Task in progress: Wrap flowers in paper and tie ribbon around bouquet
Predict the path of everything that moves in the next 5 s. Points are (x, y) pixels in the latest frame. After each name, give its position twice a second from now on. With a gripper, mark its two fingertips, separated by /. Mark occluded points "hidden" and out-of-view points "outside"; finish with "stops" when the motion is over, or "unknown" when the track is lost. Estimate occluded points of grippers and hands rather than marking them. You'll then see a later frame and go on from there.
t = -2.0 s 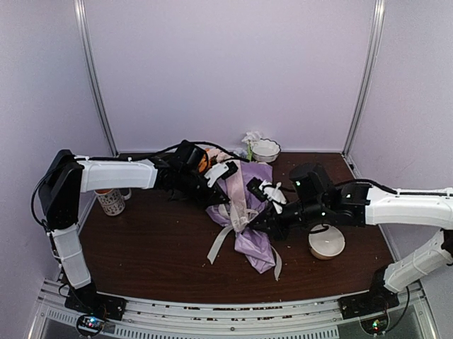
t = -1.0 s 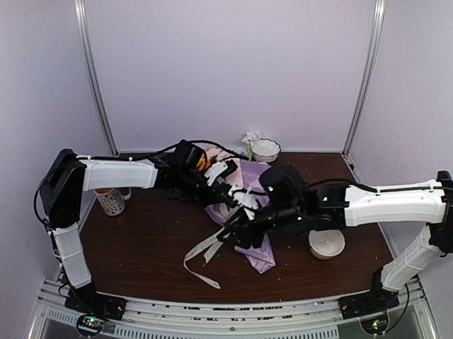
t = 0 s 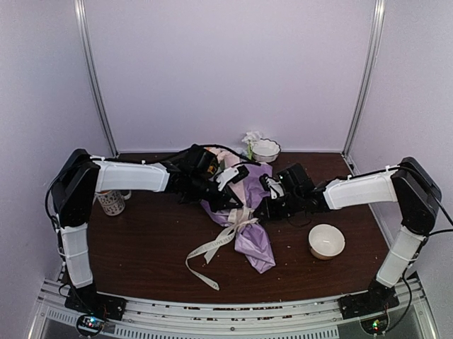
robot's left gripper: (242, 206)/(242, 206) (245, 210)/(245, 210) (245, 215)/(245, 215) stops
robot's right gripper: (254, 214)/(256, 214) (252, 207)/(252, 207) (248, 208)/(248, 208) (247, 212)/(254, 213) (259, 203)/(263, 204) (255, 217)/(256, 217) (245, 212)/(247, 213) (243, 212)/(248, 214) (243, 212)/(244, 212) (244, 211)/(245, 211) (244, 213)/(248, 214)

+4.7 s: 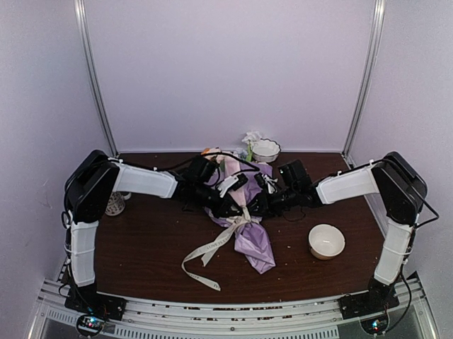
cream printed ribbon: (222, 238) (222, 238) (224, 238) (225, 237) (227, 235) (227, 234) (227, 234) (229, 233) stops
robot's left gripper: (243, 214)/(243, 214) (245, 211)/(245, 212) (247, 207)/(247, 207) (242, 212)/(243, 215) (233, 198)/(237, 208) (211, 198)/(217, 206) (215, 203)/(215, 204) (204, 216)/(204, 216) (196, 230)/(196, 230) (192, 220)/(201, 227) (230, 216)/(236, 232)
robot's right gripper: (244, 211)/(247, 213) (241, 213)/(247, 215) (243, 215)/(247, 216) (247, 215)/(247, 215) (248, 214)/(248, 214) (248, 215)/(249, 215) (250, 214)/(250, 214) (264, 213)/(264, 213) (283, 230)/(283, 230) (280, 228)/(280, 228) (277, 225)/(277, 225)

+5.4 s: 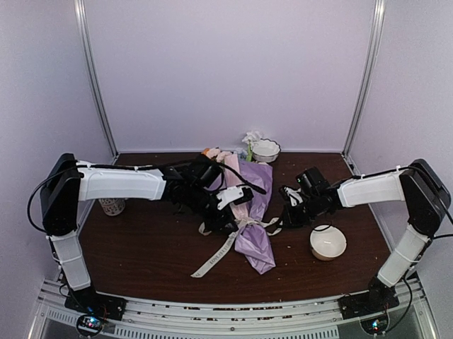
robot's left gripper: (234, 220)/(237, 230) (231, 234)/(233, 241) (217, 241)/(217, 242) (197, 255)/(197, 256) (190, 260)/(192, 266) (200, 220)/(208, 237) (210, 212)/(219, 229) (215, 219)/(218, 226) (217, 218)/(217, 218) (208, 198)/(208, 198) (204, 201)/(204, 201)
robot's right gripper: (277, 226)/(277, 226) (276, 223)/(276, 223) (272, 223)/(279, 223) (269, 217)/(279, 217) (273, 221)/(284, 220) (275, 239)/(291, 231) (269, 239)/(283, 231) (269, 234)/(273, 232) (272, 232)/(272, 231) (276, 246)/(277, 245) (278, 249)/(278, 249)

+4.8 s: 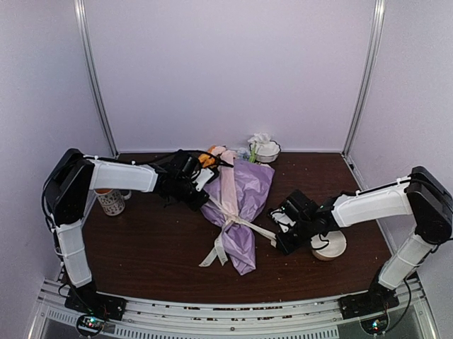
cream printed ribbon: (232, 228) (232, 228) (231, 230) (230, 231) (230, 231) (230, 231) (228, 232) (225, 232) (224, 235) stops
robot's left gripper: (205, 201)/(205, 201) (204, 202)/(204, 202) (203, 203)/(206, 206) (206, 200)/(212, 211) (212, 247)/(216, 260) (217, 246)/(221, 250) (223, 246)/(223, 247) (196, 263)/(196, 263) (182, 278)/(182, 278) (194, 212)/(204, 222) (206, 205)/(214, 209)
robot's right gripper: (278, 248)/(278, 248) (278, 251)/(278, 251) (276, 253)/(277, 253) (270, 251)/(279, 245) (271, 249)/(281, 244) (272, 249)/(281, 243) (272, 248)/(282, 243) (271, 248)/(284, 239) (266, 244)/(280, 234) stops

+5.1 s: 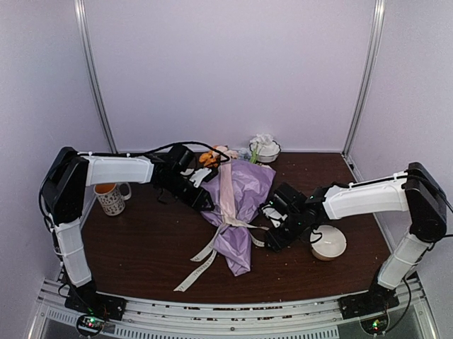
cream printed ribbon: (222, 237) (222, 232) (220, 228) (219, 225) (219, 223) (219, 224) (219, 224) (228, 228) (234, 231) stops
robot's left gripper: (207, 206)/(214, 209) (207, 205)/(207, 205) (203, 200)/(203, 200) (199, 195)/(199, 195) (194, 199)/(194, 199) (192, 202)/(199, 205) (187, 202)/(193, 204) (206, 227)/(212, 231) (210, 226)/(215, 232) (204, 197)/(211, 204) (207, 206)/(212, 212)
robot's right gripper: (266, 247)/(280, 238) (270, 245)/(273, 243) (270, 236)/(270, 235) (271, 249)/(271, 249) (271, 250)/(271, 250) (271, 252)/(278, 248) (285, 219)/(295, 216) (288, 221)/(299, 218) (287, 222)/(298, 219) (286, 225)/(297, 222) (284, 224)/(295, 222)

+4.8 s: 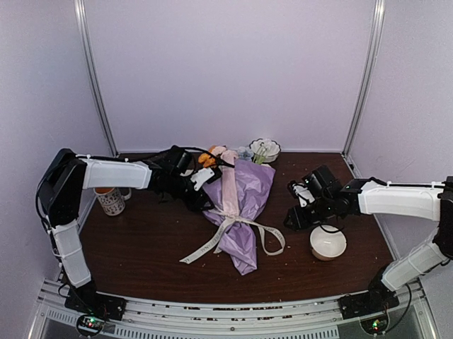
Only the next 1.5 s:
robot's left gripper: (207, 198)/(213, 207) (209, 208)/(212, 212) (172, 174)/(185, 180) (106, 180)/(130, 180)
robot's right gripper: (285, 224)/(295, 221) (286, 223)/(297, 220) (341, 175)/(359, 182) (357, 181)/(373, 192)

